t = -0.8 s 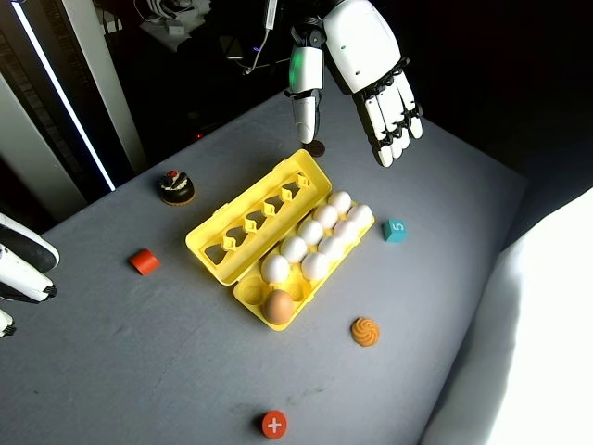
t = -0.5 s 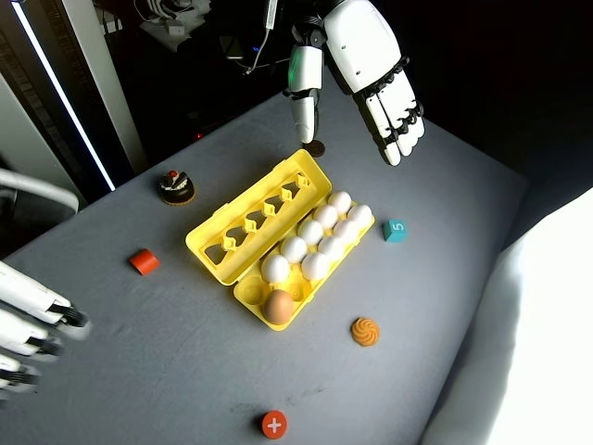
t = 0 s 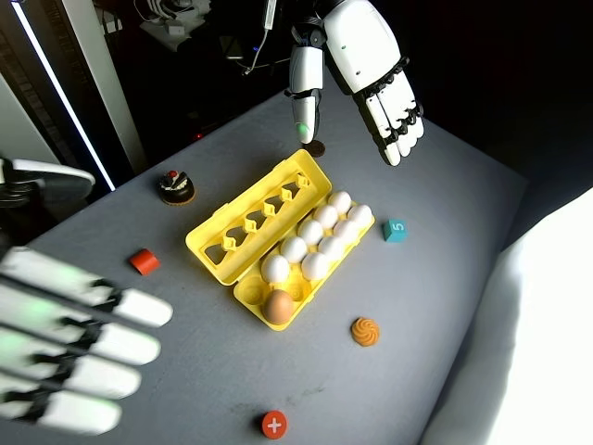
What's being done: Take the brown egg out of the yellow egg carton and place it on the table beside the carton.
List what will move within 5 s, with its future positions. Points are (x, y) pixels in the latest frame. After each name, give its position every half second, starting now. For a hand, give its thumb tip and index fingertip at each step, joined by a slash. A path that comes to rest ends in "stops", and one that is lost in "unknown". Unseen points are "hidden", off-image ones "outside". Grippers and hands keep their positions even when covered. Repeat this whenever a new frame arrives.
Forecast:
left robot hand: (90, 183)/(167, 313) (132, 247)/(193, 316) (185, 286)/(271, 332) (225, 286)/(296, 313) (253, 287)/(313, 299) (263, 290)/(316, 296) (259, 299)/(306, 306) (261, 300)/(300, 307) (263, 301)/(296, 307) (265, 300)/(297, 305) (265, 294)/(299, 299)

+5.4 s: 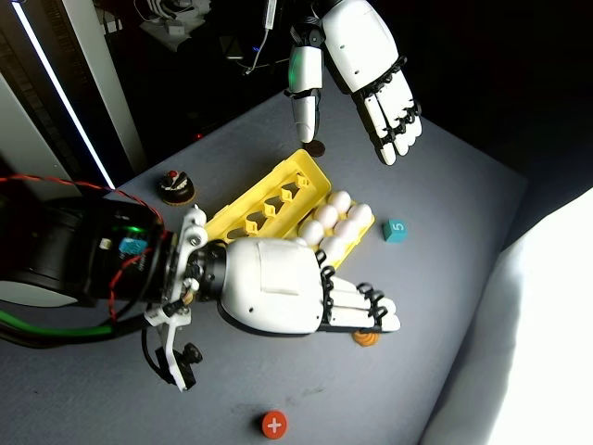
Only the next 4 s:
left robot hand: (263, 284)/(300, 289) (241, 313)/(278, 320) (233, 329)/(269, 337) (231, 337)/(265, 345) (229, 341)/(265, 349) (221, 340)/(268, 350) (185, 324)/(241, 346) (105, 276)/(136, 332) (48, 261)/(75, 294)

